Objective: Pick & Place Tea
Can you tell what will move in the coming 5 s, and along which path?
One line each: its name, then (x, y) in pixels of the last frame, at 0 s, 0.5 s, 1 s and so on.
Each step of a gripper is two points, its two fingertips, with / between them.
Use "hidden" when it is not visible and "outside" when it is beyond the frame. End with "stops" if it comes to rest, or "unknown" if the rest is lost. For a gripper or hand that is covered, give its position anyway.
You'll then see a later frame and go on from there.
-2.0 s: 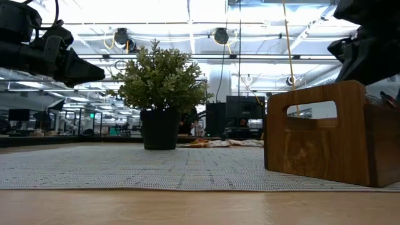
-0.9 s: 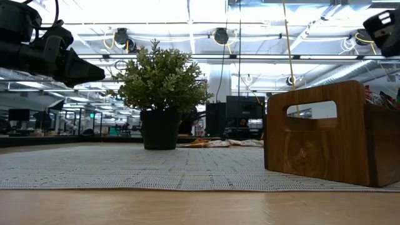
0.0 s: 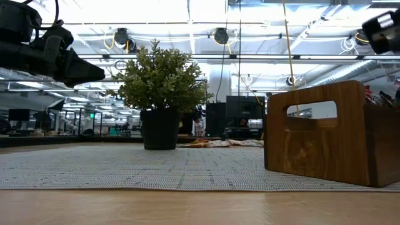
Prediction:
robot's right gripper: (390, 48)/(390, 48) (307, 60)/(307, 60) (317, 103)/(311, 108) (325, 140)/(320, 141) (327, 148)/(320, 144) (326, 147)/(323, 145) (330, 125)/(330, 125) (348, 145)/(348, 145) (304, 141)/(304, 141) (309, 141)/(306, 139) (316, 151)/(312, 148)

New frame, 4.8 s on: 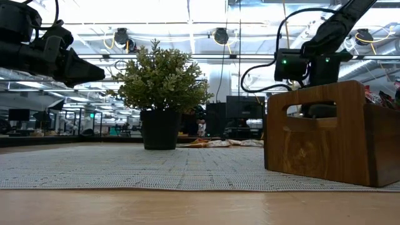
orange tea packet: hidden hidden hidden hidden hidden (295, 117) (277, 69) (283, 61) (267, 54) (261, 55) (256, 58)
robot's left gripper: (107, 77)/(106, 73) (107, 77)/(106, 73) (107, 77)/(106, 73) (107, 77)/(106, 73) (107, 77)/(106, 73) (107, 77)/(106, 73) (107, 77)/(106, 73) (107, 77)/(106, 73) (107, 67)/(108, 66) (107, 46)/(107, 39) (120, 49)/(118, 37)
robot's right gripper: (319, 151)/(314, 146) (316, 150)/(315, 149) (295, 133)/(295, 133) (314, 138)/(312, 133) (325, 154)/(326, 149) (318, 143)/(318, 142) (276, 71)/(276, 71) (279, 67)/(279, 67) (266, 62)/(266, 62) (258, 63)/(258, 63) (255, 63)/(255, 62)

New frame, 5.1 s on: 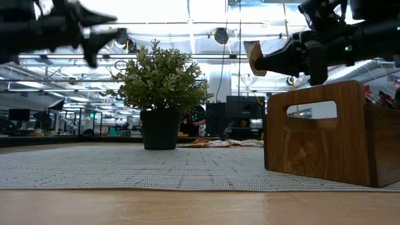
orange tea packet: (255, 58) (256, 56) (257, 46) (258, 41) (257, 40) (254, 39) (242, 39) (230, 39) (226, 48) (226, 57) (226, 58)
robot's left gripper: (125, 27)/(121, 15) outside (256, 2)/outside (244, 33)/(254, 27) (248, 34)/(258, 26) (252, 33)/(253, 32) (230, 24)/(230, 24) (218, 37)/(218, 36) (222, 46)/(222, 46) (223, 49)/(223, 49) (224, 50)/(224, 50)
robot's right gripper: (254, 64)/(254, 64) (253, 63)/(253, 63) (257, 49)/(257, 49) (259, 45)/(259, 45) (257, 43)/(257, 43) (256, 43)/(257, 43) (255, 60)/(256, 59) (257, 51)/(257, 51) (259, 32)/(256, 34) (234, 35)/(228, 42) (228, 41)/(222, 48)

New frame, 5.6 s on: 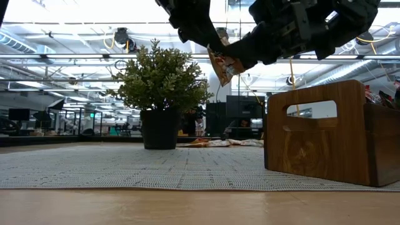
orange tea packet: (226, 59) (257, 54) (329, 49) (339, 73) (334, 89) (341, 102) (344, 108) stops
robot's left gripper: (223, 50)/(223, 50) (226, 40)/(227, 37) (225, 30)/(226, 28) (229, 27)/(230, 25) (229, 26)/(230, 25) (229, 26)/(230, 25) (229, 26)/(230, 25) (238, 15)/(239, 13) (223, 21)/(224, 20) (206, 38)/(206, 37) (205, 43)/(205, 42)
robot's right gripper: (220, 52)/(220, 52) (228, 50)/(228, 50) (320, 41)/(320, 41) (329, 74)/(329, 74) (323, 92)/(323, 92) (322, 89)/(311, 91) (312, 41)/(300, 45) (292, 42)/(290, 43) (273, 82)/(275, 83) (272, 120)/(277, 121) (277, 133)/(282, 135)

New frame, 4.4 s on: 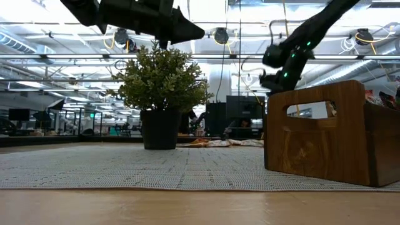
robot's left gripper: (205, 34)/(206, 33) (205, 43)/(205, 42) stops
robot's right gripper: (269, 113)/(273, 114) (278, 132)/(284, 134) (276, 134)/(281, 136) (273, 139)/(279, 141) (270, 136)/(275, 140) (264, 136)/(269, 139) (273, 143)/(277, 142) (265, 134)/(270, 133) (250, 133)/(254, 132) (253, 137)/(257, 136) (271, 143)/(274, 140)

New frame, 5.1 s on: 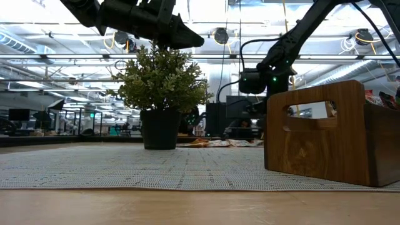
orange and white tea packet: (246, 143) (252, 142) (258, 140) (258, 142) (259, 144) (260, 144) (262, 144) (262, 144) hidden hidden hidden
robot's right gripper: (275, 143)/(278, 140) (251, 137)/(255, 136) (273, 143)/(276, 140) (262, 129)/(265, 127) (265, 152)/(268, 150) (269, 153)/(269, 153) (258, 128)/(259, 127) (254, 140)/(261, 136) (277, 144)/(282, 137) (280, 137)/(286, 129) (285, 141)/(292, 134)

